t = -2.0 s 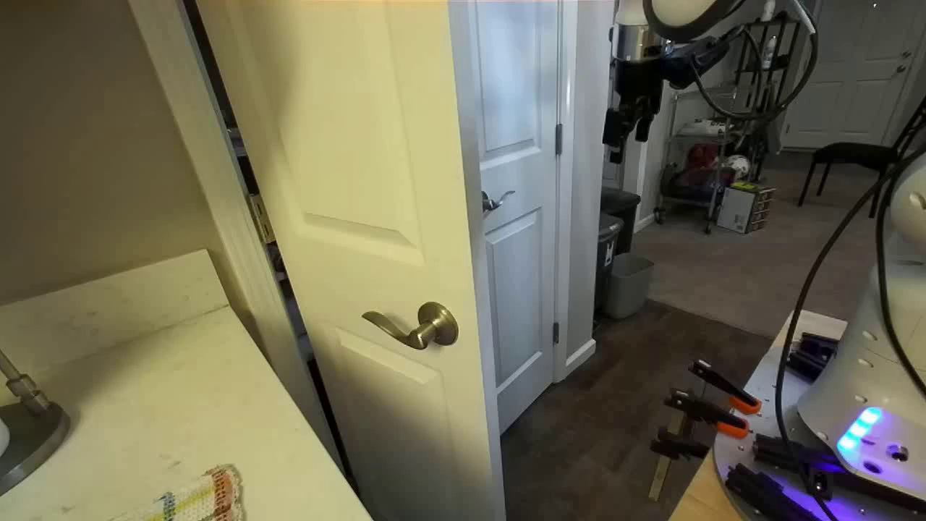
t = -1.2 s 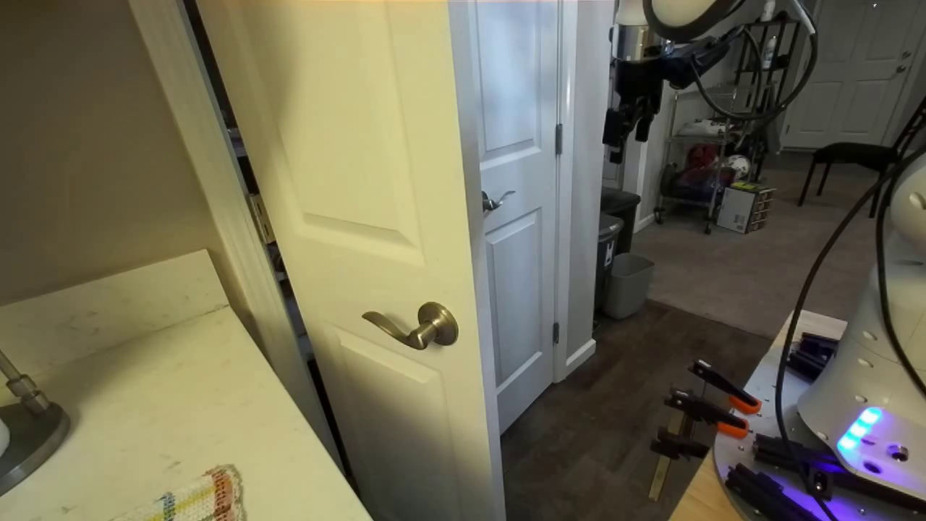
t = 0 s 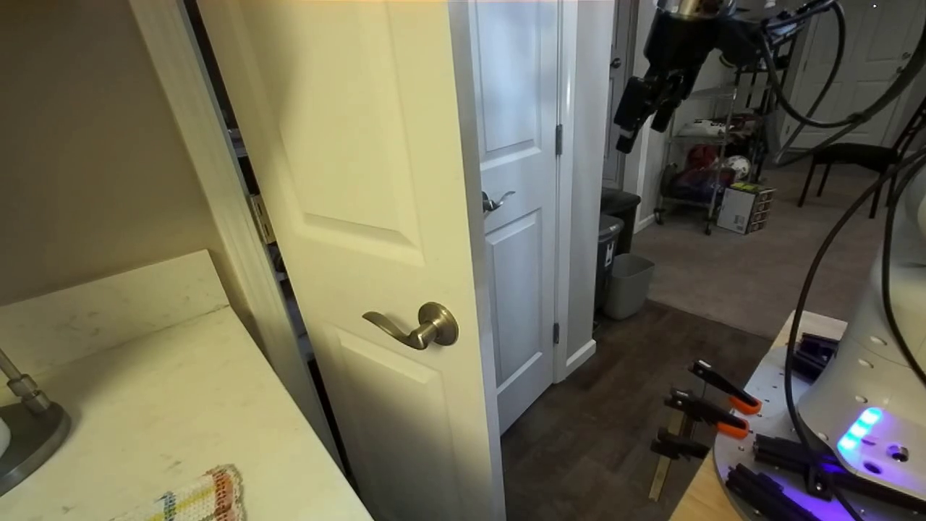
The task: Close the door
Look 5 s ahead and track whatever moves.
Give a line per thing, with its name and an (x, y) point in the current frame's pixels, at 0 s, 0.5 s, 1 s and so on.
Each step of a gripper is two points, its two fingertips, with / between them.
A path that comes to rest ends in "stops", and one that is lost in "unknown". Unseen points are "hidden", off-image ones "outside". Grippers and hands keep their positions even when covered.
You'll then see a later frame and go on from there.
gripper: (657, 130)/(624, 149) (629, 126)/(602, 144) (624, 128)/(598, 143) (624, 127)/(598, 143) (598, 139)/(576, 160) (543, 141)/(524, 168) (509, 135)/(488, 162) (498, 117)/(473, 142) (479, 92)/(438, 109) (485, 82)/(440, 105) (517, 59)/(471, 86)

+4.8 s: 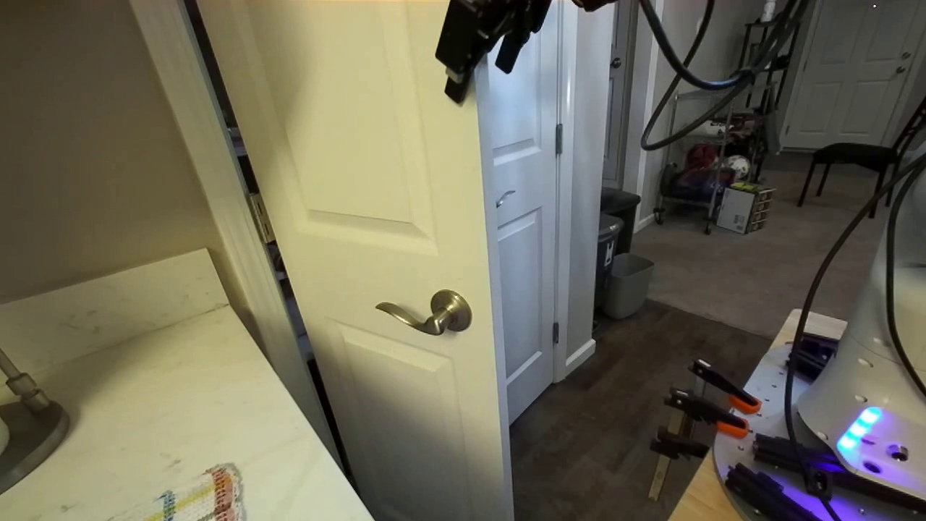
gripper: (502, 68)/(456, 94) (540, 44)/(494, 74) (565, 49)/(518, 82) (551, 37)/(498, 71) (517, 34)/(462, 65) (476, 23)/(424, 61) (481, 24)/(438, 64) (510, 22)/(470, 58) (509, 28)/(470, 61) (509, 22)/(467, 56) (496, 35)/(459, 70)

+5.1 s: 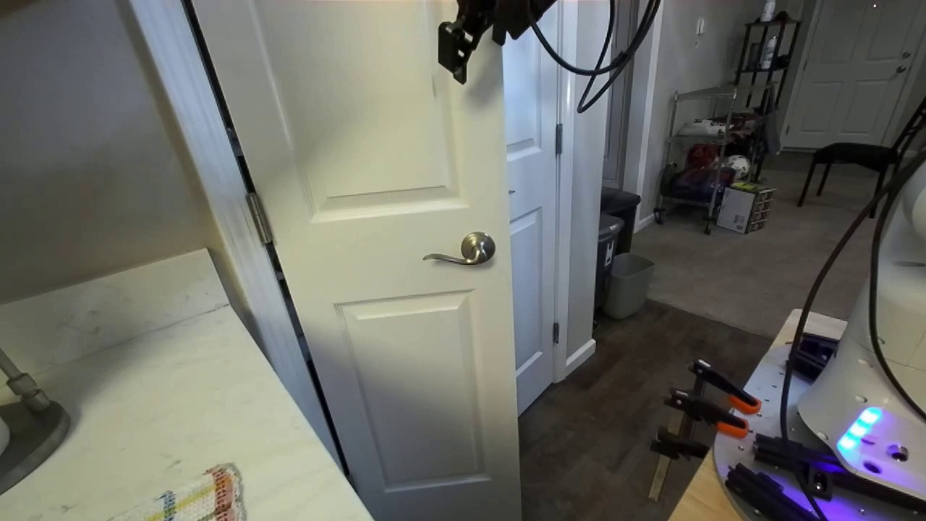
white panel door with lever handle: (388, 237) (385, 236) (383, 236) (381, 235) (381, 235) (380, 234) (377, 233) (373, 232) (370, 231) (365, 229) (362, 229)
gripper: (497, 42)/(461, 77) (505, 73)/(472, 104) (514, 77)/(480, 107) (509, 52)/(471, 80) (510, 52)/(471, 80) (499, 56)/(462, 84) (502, 69)/(472, 100) (499, 63)/(473, 96) (479, 65)/(453, 96) (461, 64)/(435, 94) (455, 67)/(430, 97)

